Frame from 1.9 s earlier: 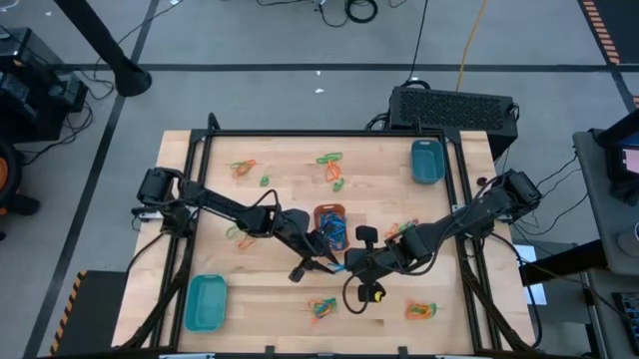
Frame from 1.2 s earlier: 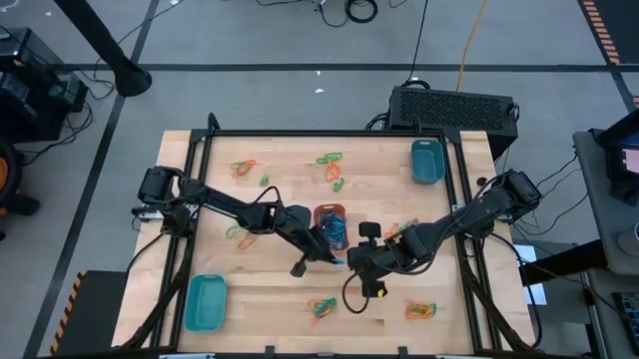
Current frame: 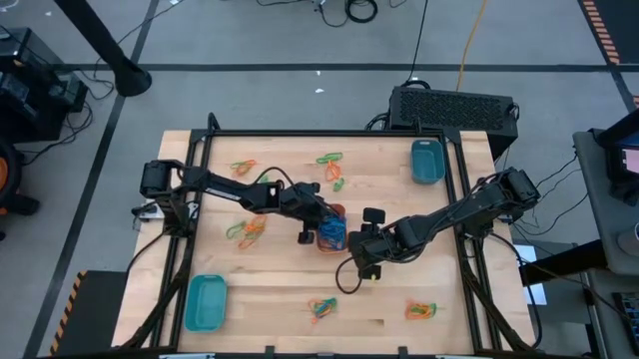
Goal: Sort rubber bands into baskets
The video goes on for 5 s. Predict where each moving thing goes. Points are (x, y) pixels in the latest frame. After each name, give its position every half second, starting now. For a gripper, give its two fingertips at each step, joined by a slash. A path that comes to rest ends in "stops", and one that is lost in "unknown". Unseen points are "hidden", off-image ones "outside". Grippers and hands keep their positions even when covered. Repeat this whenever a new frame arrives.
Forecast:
robot's left gripper: (330, 215)/(329, 223) (312, 219)/(310, 229) (315, 272)/(310, 280) (321, 303)/(319, 312) (324, 302)/(325, 311) (320, 303)/(321, 313) (320, 302)/(321, 312) (319, 301)/(321, 310) (321, 296)/(322, 305) (319, 298)/(321, 307) (323, 306)/(323, 315)
robot's right gripper: (356, 247)/(357, 237) (350, 255)/(351, 244) (335, 273)/(333, 262) (342, 291)/(340, 280) (353, 310)/(350, 299) stops

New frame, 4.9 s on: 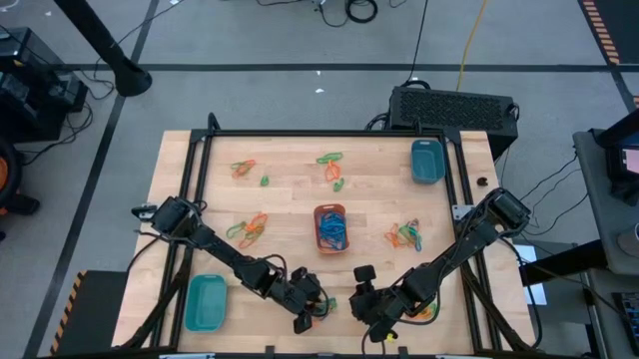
robot's left gripper: (321, 303)/(322, 312) (324, 305)/(324, 315) (325, 302)/(326, 311) (327, 295)/(329, 303) (328, 296)/(330, 304) stops

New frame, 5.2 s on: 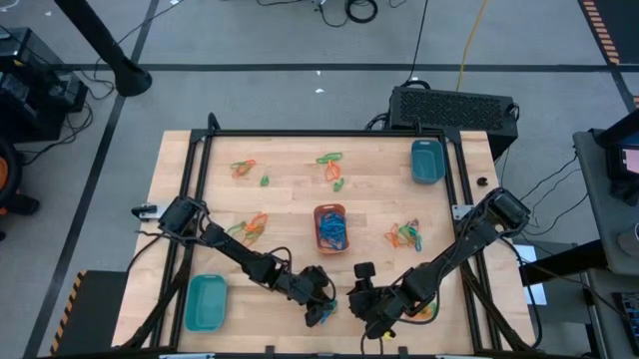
blue rubber band: (326, 315) hidden hidden hidden hidden (338, 233) stops
tangle of green and orange rubber bands: (324, 312) hidden (328, 308) (326, 299) stops
robot's left gripper: (331, 302)/(332, 308) (342, 315)/(342, 320) (339, 307)/(339, 307) (327, 293)/(327, 293) (333, 251)/(333, 251) (328, 225)/(328, 225) (327, 223)/(329, 228) (326, 226)/(330, 236) (322, 223)/(326, 233) (296, 254)/(299, 267) (263, 276)/(266, 289)

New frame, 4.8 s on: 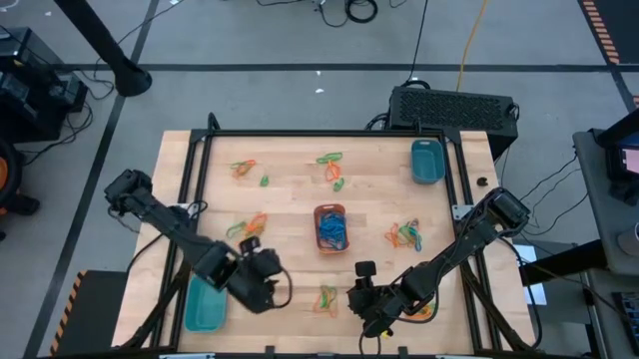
blue rubber band: (417, 241) (417, 241) hidden hidden hidden hidden hidden (387, 236) (359, 232) (330, 228) (324, 227)
robot's left gripper: (275, 267)/(278, 280) (270, 268)/(274, 281) (283, 240)/(287, 252) (294, 234)/(293, 248) (302, 201)/(301, 214) stops
robot's right gripper: (349, 304)/(347, 292) (367, 283)/(368, 272) (413, 241)/(418, 232) (424, 257)/(429, 249) (418, 250)/(425, 245) (414, 250)/(418, 247) (405, 251)/(405, 251) (398, 242)/(398, 242) (355, 237)/(355, 237) (334, 229)/(334, 229) (325, 229)/(326, 227)

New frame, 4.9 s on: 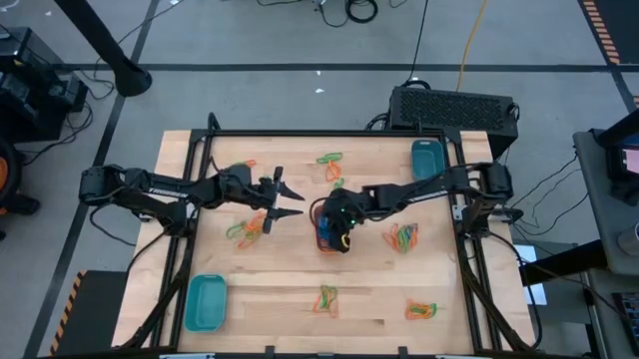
blue rubber band: (403, 237) (403, 237) (403, 237) (403, 237) hidden hidden hidden hidden hidden (373, 229) (336, 228)
robot's right gripper: (325, 229)/(325, 228) (325, 232)/(326, 225) (351, 241)/(352, 233) (392, 228)/(396, 219) (410, 227)/(416, 221) (405, 231)/(411, 224) (407, 228)/(411, 224) (408, 226)/(409, 226) (397, 221)/(397, 221) (374, 228)/(374, 228) (335, 227)/(335, 227)

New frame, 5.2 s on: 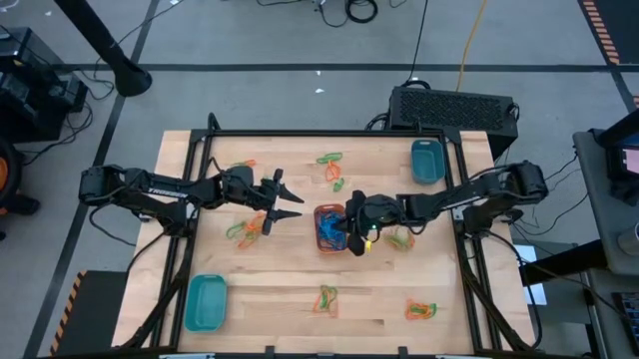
robot's left gripper: (304, 203)/(301, 215) (307, 205)/(305, 217) (310, 193)/(308, 204) (300, 213)/(302, 222) (304, 250)/(304, 263) (295, 229)/(297, 240) (267, 200)/(274, 207) (257, 206)/(264, 214) (254, 210)/(261, 217) (258, 210)/(265, 217) (265, 212)/(266, 214)
robot's right gripper: (331, 226)/(331, 226) (329, 221)/(329, 219) (331, 214)/(331, 208) (351, 202)/(350, 195) (374, 206)/(374, 200) (374, 228)/(374, 222) stops

